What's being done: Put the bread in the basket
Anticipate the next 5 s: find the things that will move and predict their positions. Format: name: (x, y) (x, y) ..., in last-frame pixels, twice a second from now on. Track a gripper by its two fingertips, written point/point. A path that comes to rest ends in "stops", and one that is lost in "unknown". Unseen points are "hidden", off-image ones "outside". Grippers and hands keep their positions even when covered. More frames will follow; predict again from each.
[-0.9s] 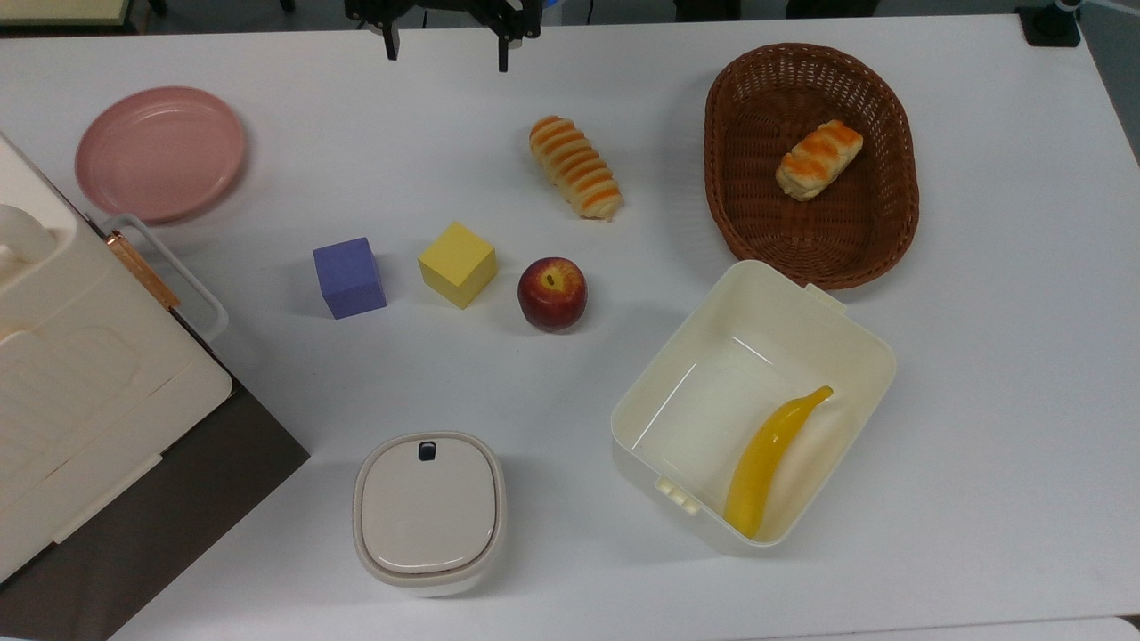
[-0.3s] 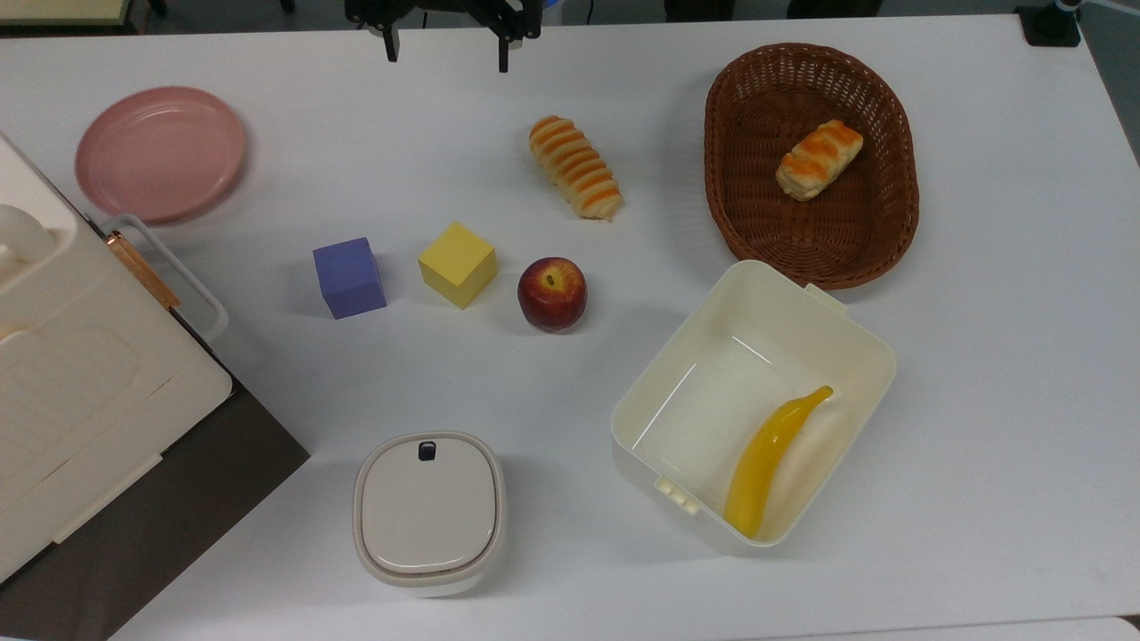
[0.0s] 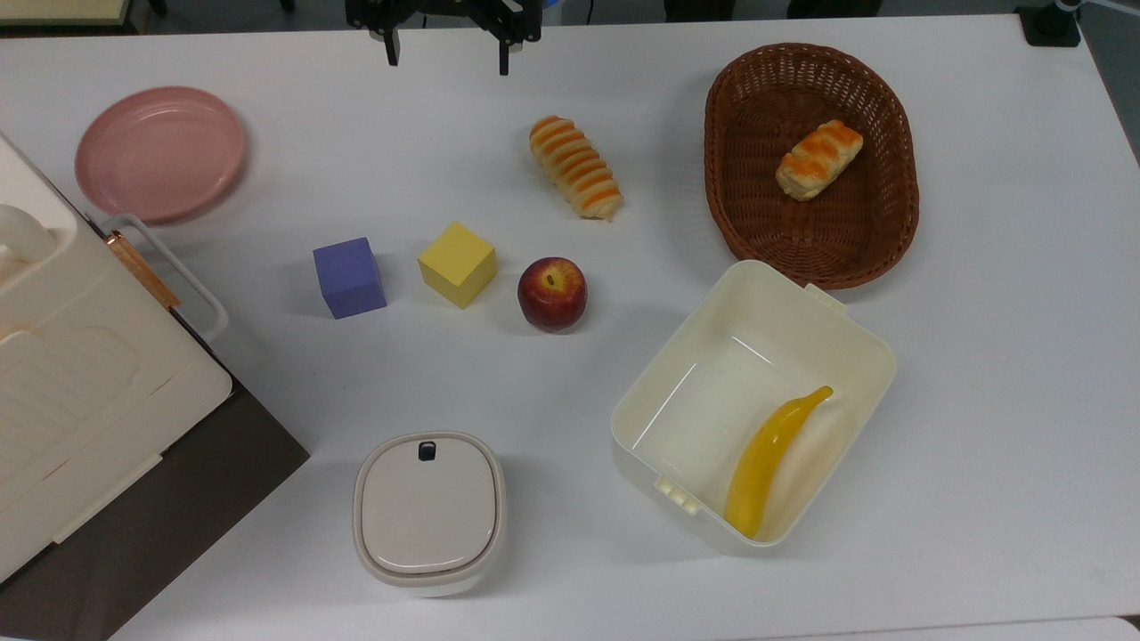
long striped bread roll: (575, 169) (575, 169) (575, 169) (575, 169) (575, 169) (575, 169) (575, 169) (575, 169) (576, 169) (582, 171) (685, 157)
gripper: (401, 59)/(500, 67) (403, 102)/(501, 106) (400, 136)/(492, 133) (404, 146)/(496, 143) (455, 151)/(540, 143) (493, 118)/(569, 106) (514, 135)/(584, 119) (535, 166)/(601, 148) (551, 177)/(598, 163) (567, 177)/(596, 169) (660, 167)/(694, 159)

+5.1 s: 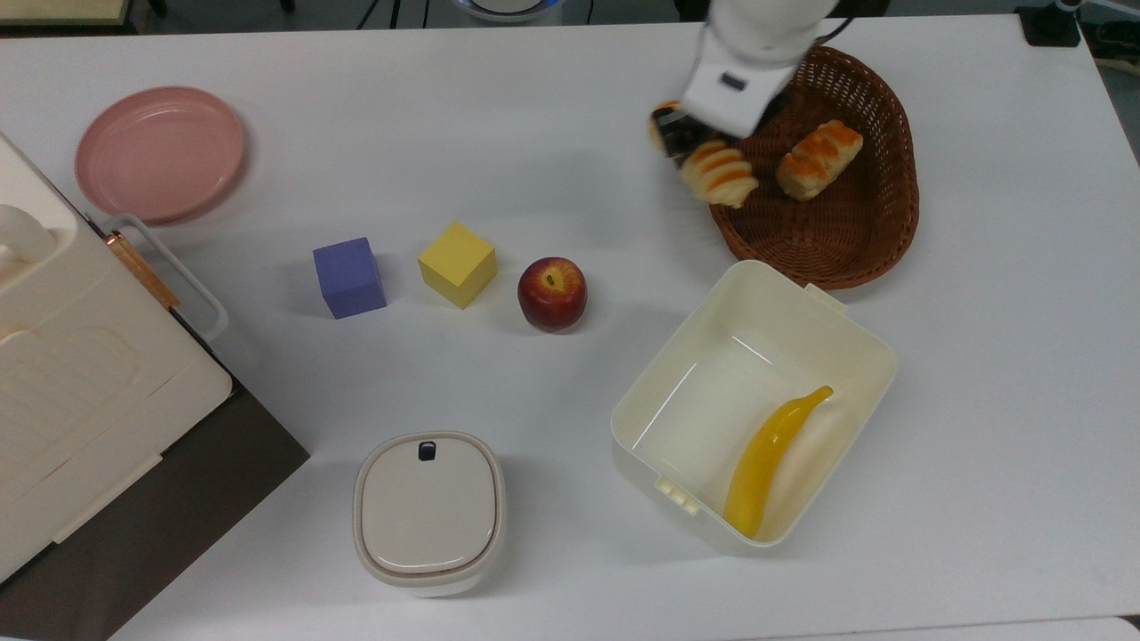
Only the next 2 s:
long striped bread roll: (702, 155) (811, 153) (780, 214) stops
gripper: (684, 160)/(718, 151) (780, 138)/(847, 122) (738, 165)/(818, 153) (505, 181)/(598, 182) (365, 94)/(462, 107)

